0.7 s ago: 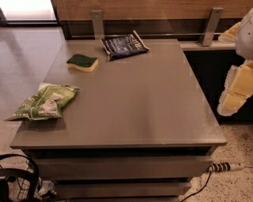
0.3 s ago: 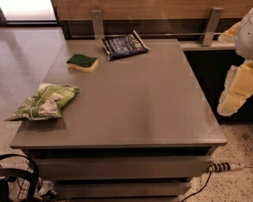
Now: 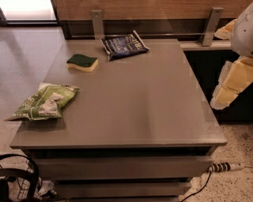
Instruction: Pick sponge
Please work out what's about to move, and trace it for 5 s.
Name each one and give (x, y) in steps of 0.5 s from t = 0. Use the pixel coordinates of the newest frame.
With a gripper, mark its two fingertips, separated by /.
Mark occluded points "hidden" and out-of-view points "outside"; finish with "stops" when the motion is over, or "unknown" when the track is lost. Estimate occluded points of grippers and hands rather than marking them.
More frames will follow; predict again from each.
green and yellow sponge: (82, 63) (82, 63) (82, 63) (82, 63) (82, 63) (82, 63) (82, 63) (82, 63) (82, 63) (77, 63) (74, 64)
robot gripper: (214, 106)/(215, 35) (178, 97)/(193, 39) (149, 82)/(173, 35) (123, 66)/(154, 27) (105, 61)/(138, 27) (91, 62)/(124, 31) (80, 68)/(111, 39) (73, 75)/(102, 47) (70, 80)/(97, 53) (72, 73)/(88, 58) (72, 70)/(83, 60)

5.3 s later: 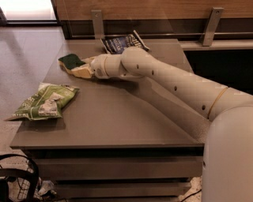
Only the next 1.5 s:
green and yellow sponge: (73, 64) (78, 59) (83, 53) (87, 50)
robot gripper: (72, 71)/(81, 61) (79, 66)/(88, 55) (86, 61)/(94, 49) (91, 58)/(98, 45)

